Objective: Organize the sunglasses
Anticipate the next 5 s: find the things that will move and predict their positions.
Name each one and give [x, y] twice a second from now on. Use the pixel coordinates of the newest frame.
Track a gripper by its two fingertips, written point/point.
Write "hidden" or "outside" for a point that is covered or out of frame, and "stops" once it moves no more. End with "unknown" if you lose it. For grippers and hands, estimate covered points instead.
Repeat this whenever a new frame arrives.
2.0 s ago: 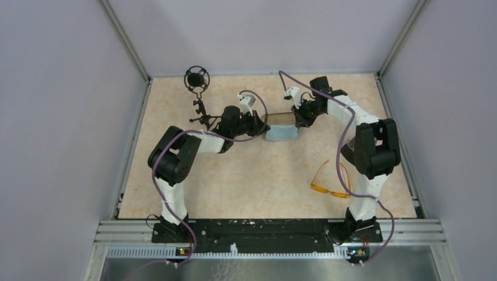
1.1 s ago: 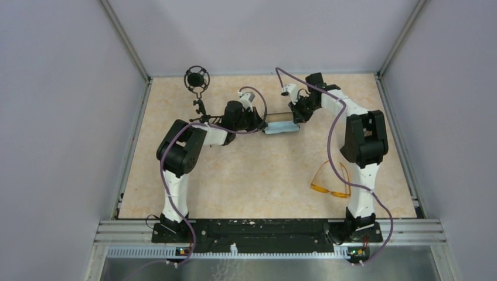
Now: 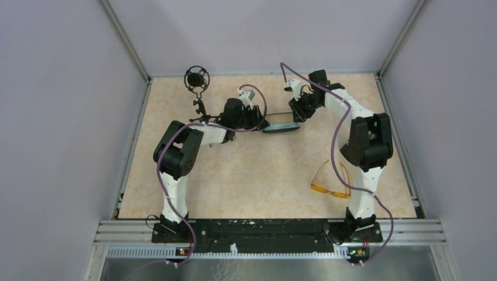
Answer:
orange sunglasses: [331, 182] [331, 182] [331, 182] [331, 182] [331, 182] [331, 182] [331, 179] [328, 180] [310, 186] [294, 196] [291, 199]
robot's left gripper: [263, 124]/[269, 124] [276, 126]/[283, 129] [255, 160]/[269, 169] [232, 172]/[249, 179] [236, 174]/[251, 180] [242, 178]/[255, 184] [244, 178]/[256, 184] [244, 178]/[256, 184] [251, 177]/[259, 181] [276, 192]/[280, 195] [284, 176]/[290, 182]
robot's right gripper: [295, 121]/[298, 117] [312, 129]/[320, 120] [321, 146]/[341, 131] [331, 175]/[341, 160] [342, 194]/[348, 179] [335, 193]/[338, 182] [334, 190]/[336, 183] [335, 190]/[335, 188] [317, 194]/[317, 194] [301, 200]/[300, 200] [298, 204]/[298, 204]

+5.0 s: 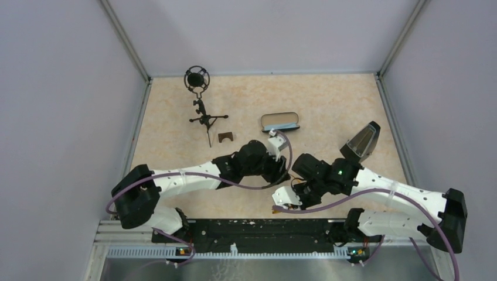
orange sunglasses: [290, 199] [288, 200] [286, 199] [283, 193] [290, 191] [285, 179] stops
robot's left gripper: [283, 171]/[290, 177] [284, 162]/[290, 168] [282, 184]/[285, 189] [272, 180]/[280, 186] [239, 161]/[254, 163] [233, 162]/[248, 163] stops
robot's right gripper: [298, 204]/[298, 204] [298, 207]/[298, 207] [294, 200]/[294, 200] [291, 197]/[291, 197] [294, 192]/[294, 192] [290, 178]/[288, 170] [299, 189]/[297, 169] [299, 186]/[294, 165] [298, 183]/[289, 163] [298, 181]/[291, 167] [298, 180]/[293, 168]

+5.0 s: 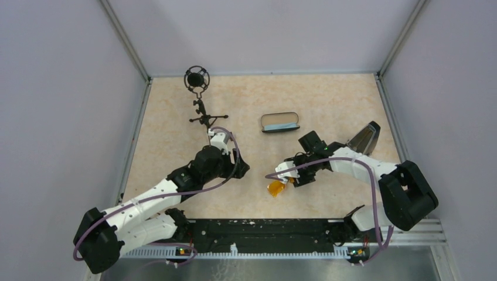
orange sunglasses: [284, 182] [284, 182] [288, 180] [297, 176] [302, 175] [303, 178] [303, 177] [297, 150] [289, 129] [286, 118] [284, 115]
robot's left gripper: [234, 165]/[249, 167] [234, 167]/[249, 168] [235, 168]/[249, 169] [254, 156]/[268, 156] [260, 139]/[269, 132] [263, 138]/[269, 131] [265, 135]/[268, 129] [265, 134]/[266, 131] [263, 136]/[265, 134] [262, 135]/[263, 133] [262, 135]/[265, 129]
robot's right gripper: [298, 181]/[293, 169] [299, 183]/[294, 171] [298, 183]/[295, 174] [309, 177]/[308, 167] [317, 184]/[316, 174] [317, 186]/[316, 177] [317, 187]/[316, 177] [314, 163]/[315, 153] [302, 137]/[304, 128] [295, 128]/[299, 120] [292, 128]/[297, 120]

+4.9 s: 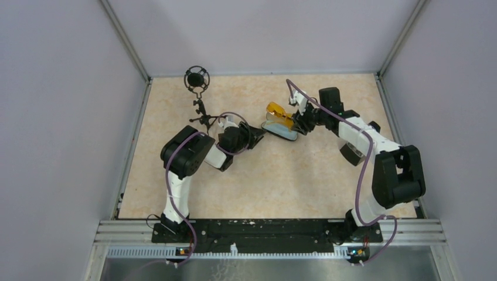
orange sunglasses: [283, 116] [289, 113] [293, 114] [293, 115] [294, 116] [296, 116] [297, 116] [294, 117] [285, 111] [282, 118] [281, 121]
robot's left gripper: [262, 135]/[265, 130] [262, 130]/[266, 124] [266, 125]/[269, 120] [266, 127]/[269, 121] [266, 118]/[270, 112] [269, 109]/[274, 103] [270, 116]/[273, 113] [265, 127]/[268, 124] [264, 131]/[266, 128] stops
robot's right gripper: [292, 127]/[296, 120] [299, 124]/[304, 116] [302, 127]/[308, 120] [302, 126]/[308, 119] [303, 127]/[308, 120] [306, 128]/[311, 121] [306, 129]/[312, 123] [303, 131]/[308, 124] [295, 122]/[299, 115] [294, 124]/[296, 116] [293, 127]/[293, 119]

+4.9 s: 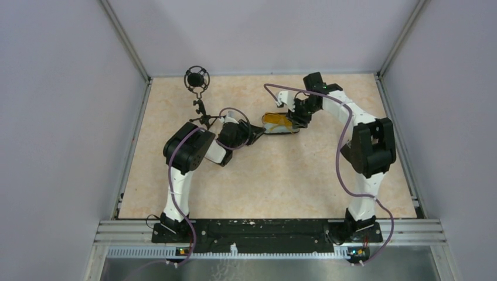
robot's right gripper: [293, 127]/[294, 119] [291, 127]/[291, 119] [293, 131]/[291, 123] [293, 133]/[291, 126] [295, 134]/[293, 123] [296, 127]/[295, 119] [296, 129]/[295, 125] [292, 130]/[291, 125] [290, 130]/[290, 126] [288, 130]/[288, 124] [284, 106]/[285, 95]

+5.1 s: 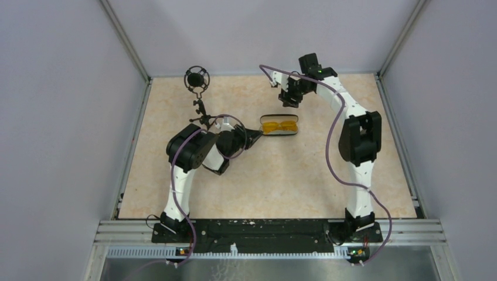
black glasses case: [279, 125] [279, 126] [279, 126] [278, 129] [275, 129] [275, 131] [282, 139] [297, 149] [302, 153] stops
robot's left gripper: [261, 133]/[262, 131] [261, 133]/[262, 132] [262, 133]/[262, 132] [262, 133]/[262, 132] [258, 139]/[259, 137] [258, 139]/[259, 137] [251, 150]/[254, 146] [249, 165]/[254, 162] [235, 162]/[248, 162] [218, 150]/[238, 155] [214, 153]/[234, 159]
robot's right gripper: [283, 106]/[284, 96] [282, 116]/[283, 108] [282, 118]/[282, 115] [284, 137]/[283, 135] [285, 139]/[283, 124] [277, 142]/[272, 126] [285, 148]/[283, 137] [295, 155]/[301, 146] [297, 158]/[310, 146] [298, 135]/[299, 134] [293, 149]/[293, 149]

